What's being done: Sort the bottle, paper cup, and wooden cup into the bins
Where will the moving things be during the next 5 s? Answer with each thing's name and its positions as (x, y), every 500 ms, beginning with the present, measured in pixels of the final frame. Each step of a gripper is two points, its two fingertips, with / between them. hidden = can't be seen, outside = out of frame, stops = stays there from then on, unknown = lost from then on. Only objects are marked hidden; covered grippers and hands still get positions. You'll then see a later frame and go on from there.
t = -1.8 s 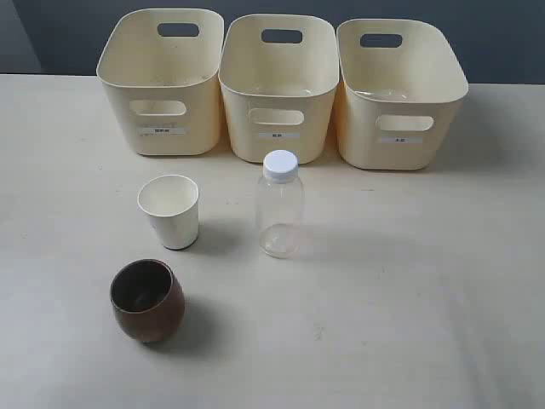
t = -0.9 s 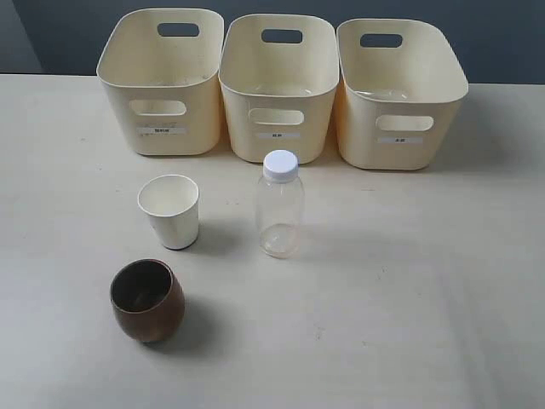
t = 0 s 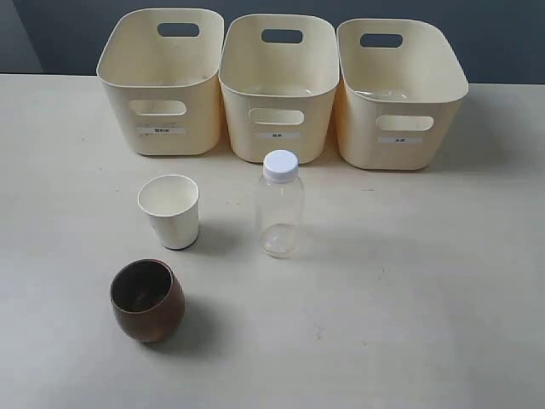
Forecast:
black robot gripper: outside outside (435, 46)/(382, 22) (379, 92)/(331, 72) (322, 138)/(279, 122) (296, 164)/(256, 150) (290, 178)/(252, 165) (284, 193)/(248, 179) (284, 193)/(250, 179) (269, 193)/(259, 174) (272, 196)/(261, 176)

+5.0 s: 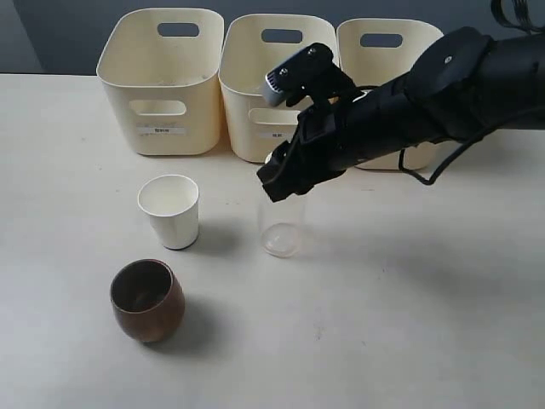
clear plastic bottle with white cap: (282, 204) (287, 172) (218, 96) (162, 35) (153, 33) (169, 47) (169, 61) (174, 70) (179, 78) (183, 86) hidden
black robot gripper: (272, 196)/(261, 176) (273, 174)/(266, 147) (200, 101)/(190, 80) (135, 46)/(128, 28) (107, 63)/(116, 41) (120, 83)/(136, 40) (123, 96)/(139, 55) (123, 94)/(137, 56) (123, 92)/(134, 57) (123, 89)/(132, 58) (115, 99)/(145, 85)

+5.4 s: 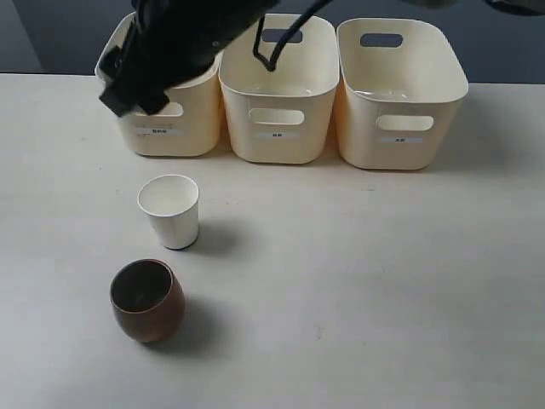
white paper cup: (170, 211) (170, 211) (170, 211) (170, 211) (174, 209) (185, 198) (179, 84) (232, 46) (301, 32) (299, 63) (281, 92)
black robot gripper: (109, 107)/(155, 107) (135, 199)/(170, 192) (137, 207)/(171, 200) (139, 215)/(171, 208) (144, 229)/(174, 223) (154, 234)/(171, 221) (142, 136)/(157, 120) (187, 83)/(203, 69) (247, 47)/(265, 35) (253, 84)/(270, 68) (253, 92)/(280, 87)

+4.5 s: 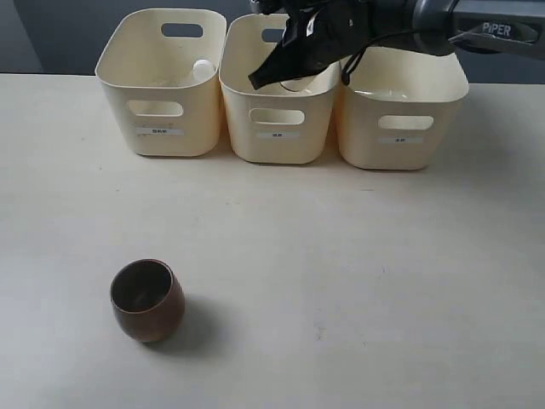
white paper cup: (299, 63) (281, 92) (274, 104) (274, 104) hidden hidden hidden (274, 104) stops
dark brown wooden cup: (147, 301) (147, 301) (147, 301) (147, 301) (147, 301) (147, 301) (147, 301) (147, 301) (147, 301) (151, 296) (155, 288)
black robot gripper: (253, 84)/(270, 68) (253, 92)/(280, 87) (253, 84)/(284, 84) (222, 91)/(260, 83) (178, 217)/(202, 194) (142, 340)/(151, 305) (141, 342)/(151, 307) (137, 344)/(147, 309) (136, 350)/(144, 315) (140, 356)/(147, 322) (147, 353)/(151, 319)

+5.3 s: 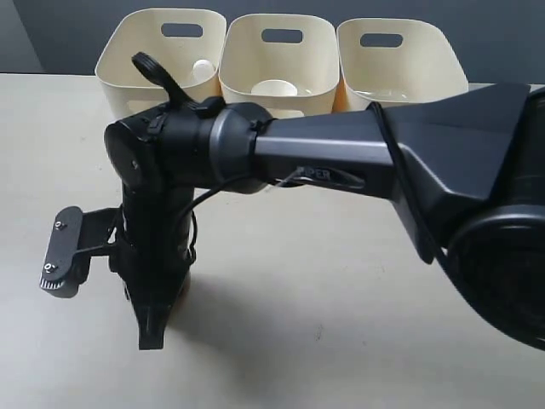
dark brown wooden cup: (155, 284) (147, 193) (259, 69) (334, 36) (389, 34) (400, 62) (403, 79) (398, 89) (382, 97) (364, 88) (364, 88)
black robot gripper: (151, 348)/(154, 312) (151, 278)/(154, 232) (248, 127)/(258, 94) (301, 70)/(318, 48) (337, 48)/(360, 34) (347, 70)/(370, 56) (349, 85)/(374, 71) (348, 93)/(374, 81) (348, 92)/(378, 94) (350, 83)/(378, 89) (370, 54)/(396, 61)

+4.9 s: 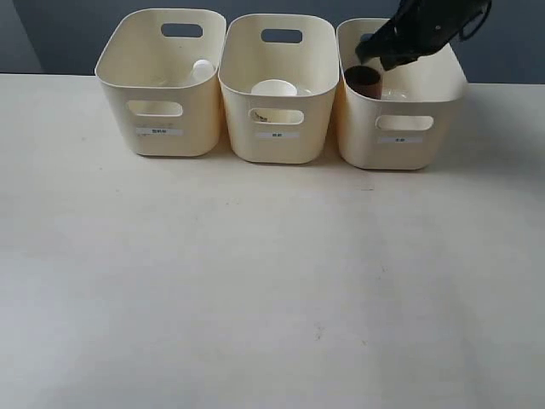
black robot gripper: (360, 56)/(387, 65) (430, 37)/(456, 33) outside outside outside outside outside outside outside outside outside

